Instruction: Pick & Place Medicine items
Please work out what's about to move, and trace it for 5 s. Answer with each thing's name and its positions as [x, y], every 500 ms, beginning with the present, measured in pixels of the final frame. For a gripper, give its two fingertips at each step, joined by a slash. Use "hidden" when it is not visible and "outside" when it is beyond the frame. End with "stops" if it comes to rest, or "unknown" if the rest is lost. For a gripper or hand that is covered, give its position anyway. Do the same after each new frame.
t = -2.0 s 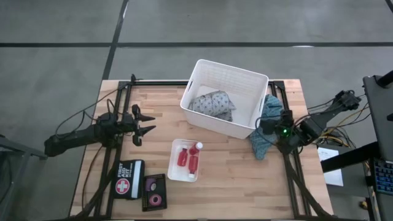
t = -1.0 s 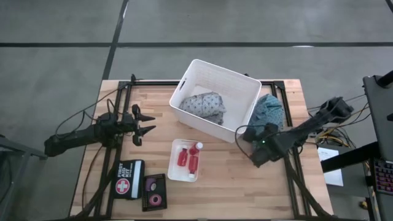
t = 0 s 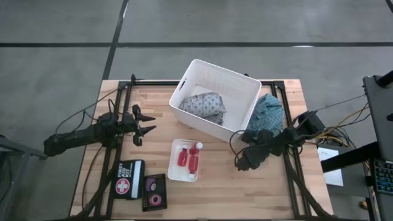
robot's right gripper: [257, 132]/[272, 139] [257, 133]/[271, 142] [260, 132]/[274, 139] [254, 131]/[269, 136] [255, 129]/[269, 135] [254, 127]/[269, 132] [253, 128]/[268, 133] [253, 128]/[267, 133] [252, 129]/[266, 134] stops

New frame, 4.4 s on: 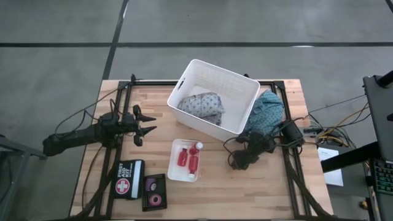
teal patterned gown: [263, 120] [263, 120] [263, 120] [263, 120] [259, 129] [255, 143] [249, 156] [239, 167] [233, 171] stops
robot's right gripper: [251, 129]/[265, 134] [251, 129]/[264, 134] [256, 131]/[261, 133] [258, 133]/[258, 133] [255, 141]/[256, 141] [252, 154]/[252, 154] [241, 166]/[242, 166] [225, 181]/[226, 181] [221, 184]/[221, 184] stops

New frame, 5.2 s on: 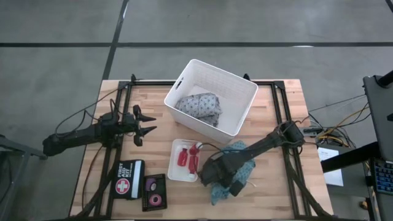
teal patterned gown: [233, 171] [232, 171] [232, 171] [231, 171] [232, 172] [235, 179] [239, 180] [239, 179] [238, 178] stops
robot's right gripper: [220, 183]/[221, 184] [216, 179]/[225, 188] [212, 178]/[223, 190] [216, 171]/[225, 186] [222, 171]/[231, 185] [229, 183]/[236, 196] [233, 181]/[242, 194] [232, 177]/[241, 189] [231, 175]/[238, 186] [231, 176]/[237, 184] [233, 179]/[234, 181]

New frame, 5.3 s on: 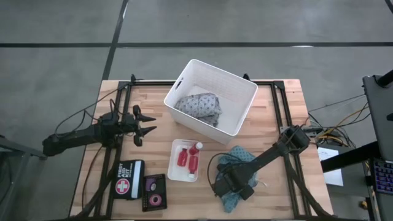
teal patterned gown: [237, 176] [236, 174] [235, 172] [230, 168] [223, 163] [220, 159] [215, 154] [211, 150] [214, 136] [226, 103] [230, 85]
robot's right gripper: [233, 179]/[234, 181] [231, 178]/[235, 182] [230, 173]/[233, 177] [229, 173]/[232, 174] [222, 168]/[224, 167] [221, 168]/[223, 167] [211, 160]/[213, 159] [207, 157]/[208, 156] [208, 150]/[210, 148] [225, 113]/[227, 111] [232, 93]/[234, 92]

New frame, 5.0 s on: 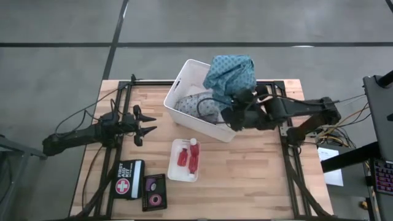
teal patterned gown: [230, 85] [215, 97] [217, 102] [214, 105] [214, 105] [213, 105] [211, 105] [209, 105] [213, 104] [222, 104] [222, 104]
robot's right gripper: [232, 93]/[234, 92] [216, 105]/[217, 103] [218, 109]/[220, 107] [219, 115]/[220, 114] [215, 115]/[218, 113] [213, 117]/[220, 111] [212, 118]/[221, 110] [209, 112]/[218, 104] [211, 110]/[219, 96] [219, 125]/[226, 110] [221, 142]/[228, 126]

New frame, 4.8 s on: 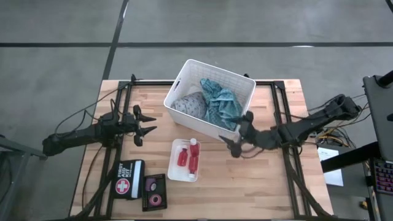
robot's right gripper: [219, 135]/[226, 119] [224, 152]/[228, 135] [232, 166]/[230, 148] [241, 162]/[238, 145] [240, 158]/[239, 146] [239, 144]/[239, 144] [243, 152]/[243, 152] [246, 159]/[246, 159] [243, 153]/[243, 153] [244, 137]/[244, 137] [251, 133]/[251, 133]

